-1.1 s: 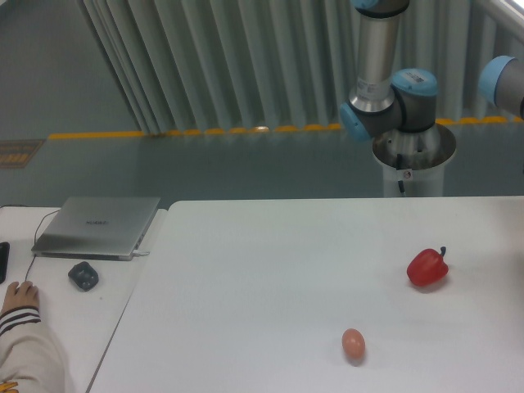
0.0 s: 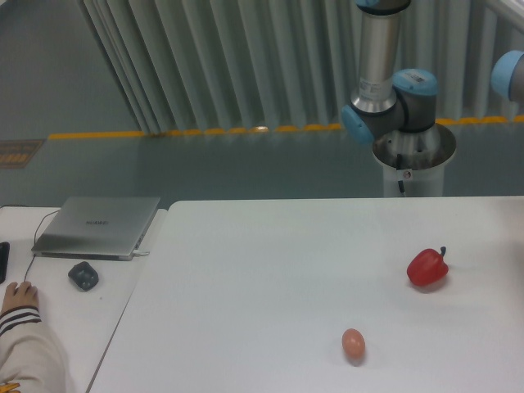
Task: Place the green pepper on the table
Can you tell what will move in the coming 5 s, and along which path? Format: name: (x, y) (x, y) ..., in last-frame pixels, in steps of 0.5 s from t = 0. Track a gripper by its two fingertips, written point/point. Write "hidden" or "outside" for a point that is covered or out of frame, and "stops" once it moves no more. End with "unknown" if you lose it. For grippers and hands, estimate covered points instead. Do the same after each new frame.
gripper: outside outside outside outside outside outside outside outside outside outside (508, 281)/(493, 271)

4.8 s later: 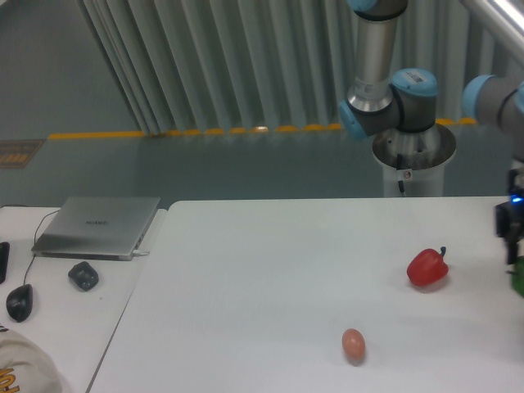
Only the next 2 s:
green pepper: (522, 277) (493, 291) (477, 300) stops
gripper: outside/(518, 265) (482, 295)/(468, 284) (471, 300)/(458, 288) (481, 301)/(449, 273) (522, 260)/(485, 233)

